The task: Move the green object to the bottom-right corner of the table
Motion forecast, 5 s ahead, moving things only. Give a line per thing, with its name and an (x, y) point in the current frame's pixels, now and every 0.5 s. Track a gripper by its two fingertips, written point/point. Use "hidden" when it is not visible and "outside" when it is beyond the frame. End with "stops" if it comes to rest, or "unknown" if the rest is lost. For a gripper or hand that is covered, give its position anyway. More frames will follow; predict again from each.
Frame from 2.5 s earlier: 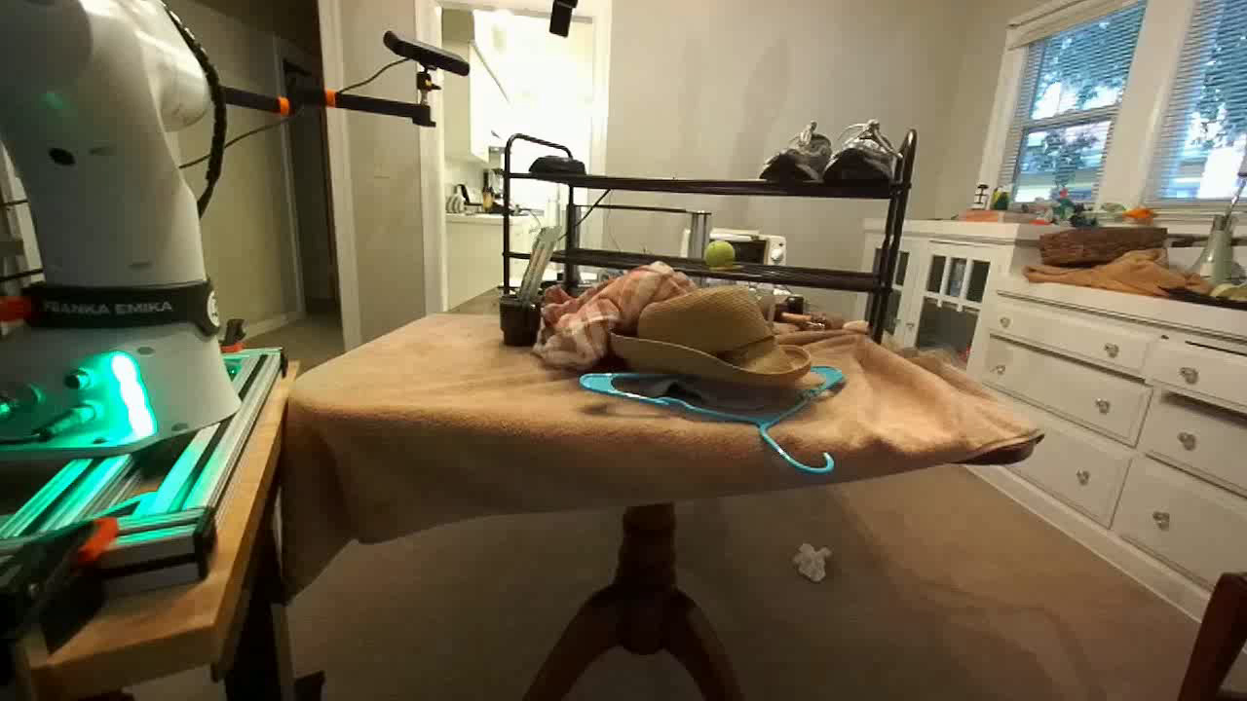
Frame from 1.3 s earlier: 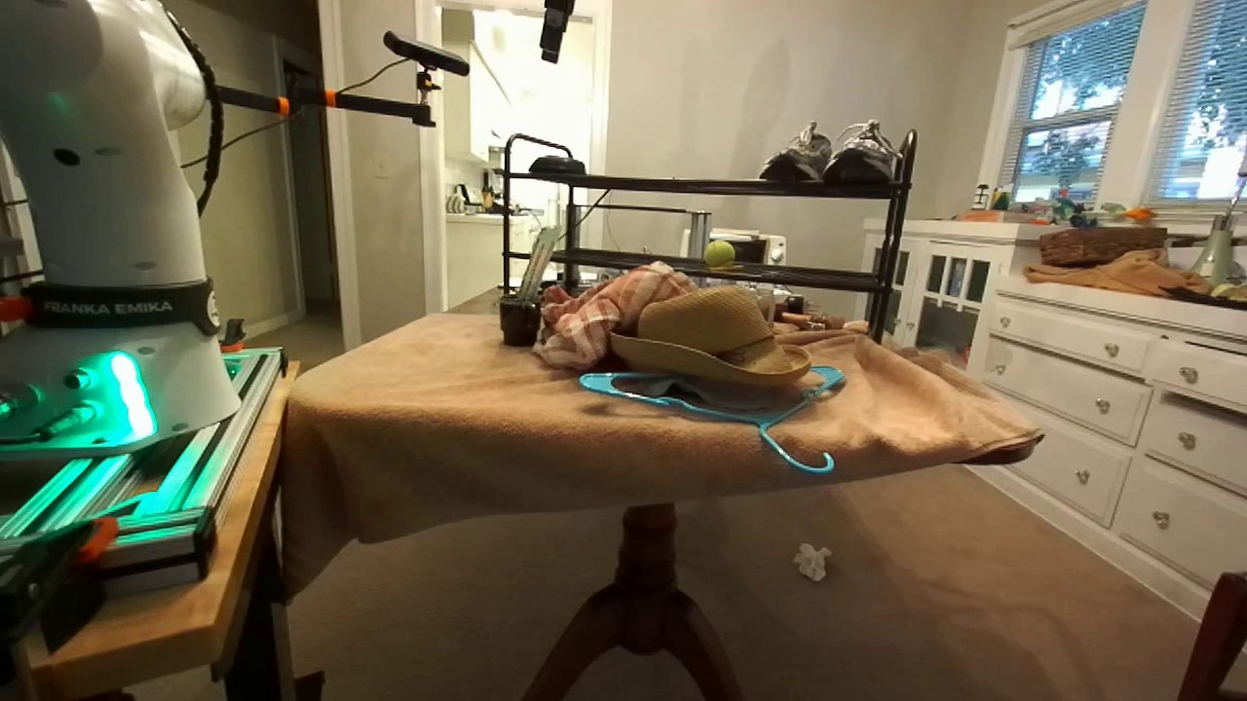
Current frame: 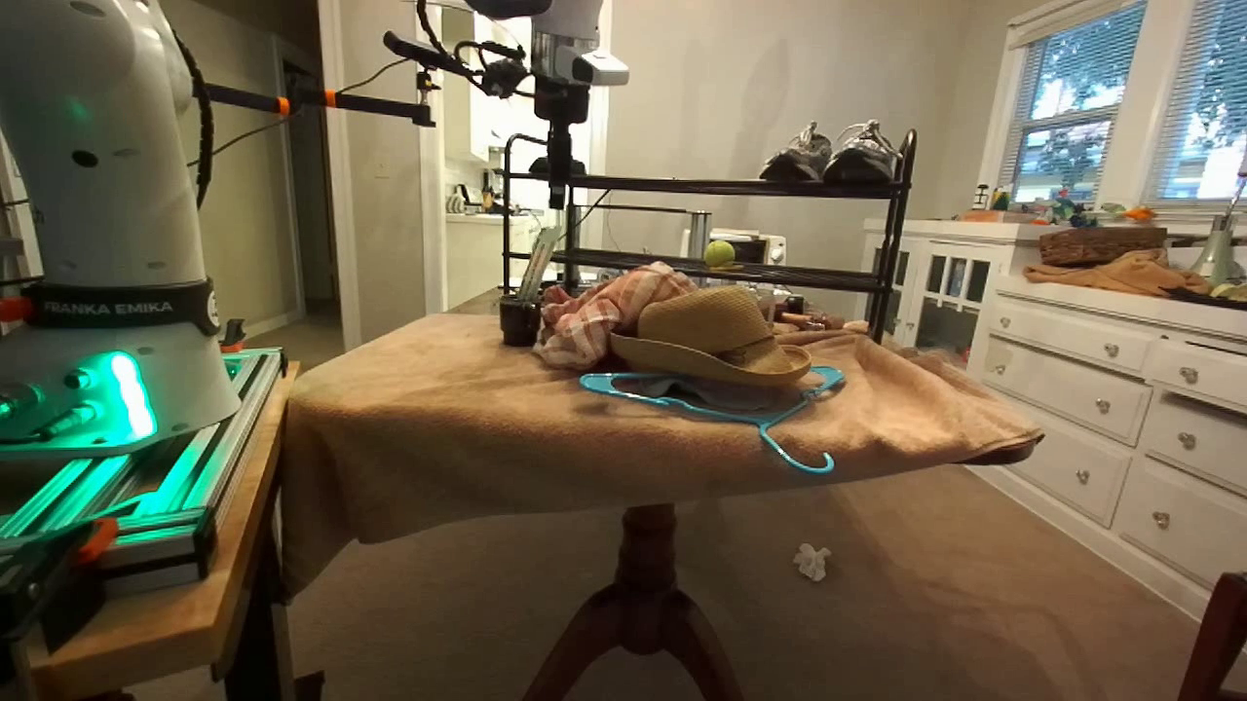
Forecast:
green packaged toothbrush: (532, 280) (532, 280) (532, 280) (532, 280) (530, 276) (547, 232) (599, 202) (678, 196) (756, 190) (843, 195) (863, 223)
gripper: (557, 210)/(554, 191) (556, 212)/(551, 193) (559, 234)/(551, 215) (557, 250)/(553, 240) (553, 246)/(552, 246) (555, 206)/(555, 205) (610, 150)/(610, 150) (673, 152)/(673, 152) (748, 160)/(749, 159) (836, 162)/(836, 162) (851, 182)/(851, 181)

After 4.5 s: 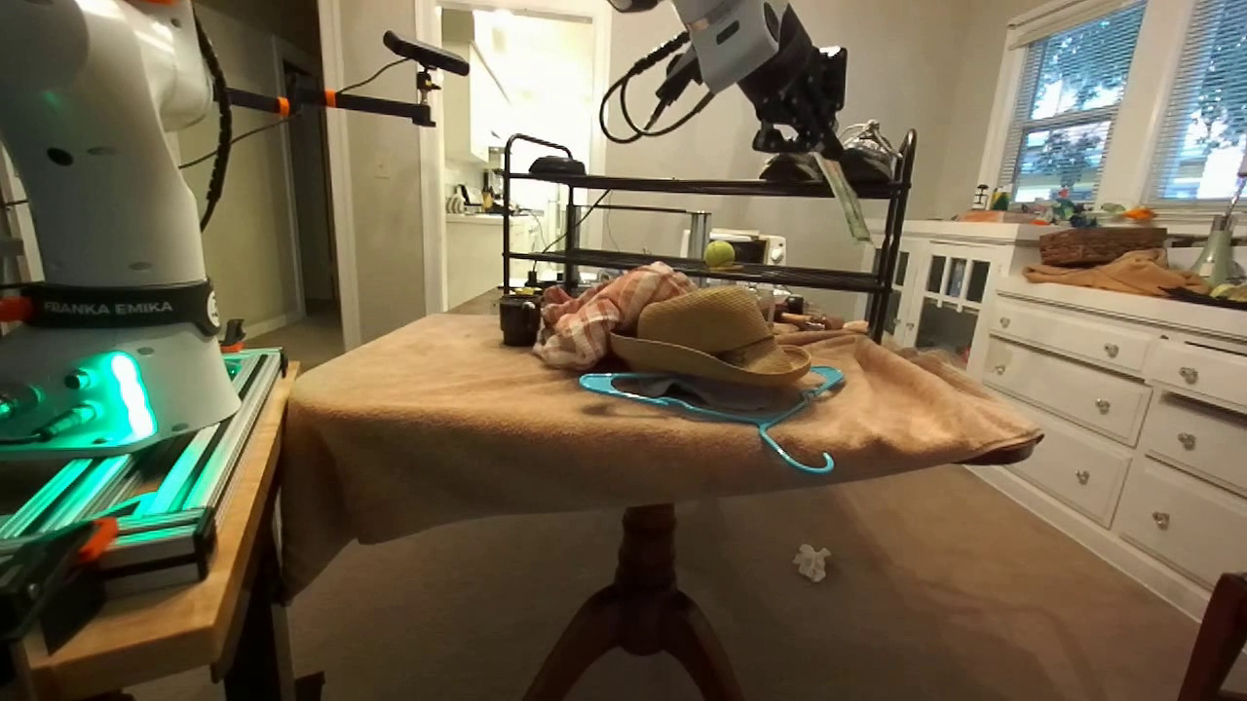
green packaged toothbrush: (842, 193) (862, 221) (875, 241) (896, 278) (916, 315) (929, 350) (923, 364) (919, 379) (918, 393) stops
gripper: (832, 159)/(833, 158) (851, 182)/(851, 181) (862, 209)/(863, 208) (887, 251)/(888, 250) (898, 291)/(899, 290) (913, 321)/(913, 320) (868, 343)/(891, 318) (863, 283)/(903, 225) (848, 230)/(870, 174) (840, 141)/(840, 93) (805, 97)/(784, 70)

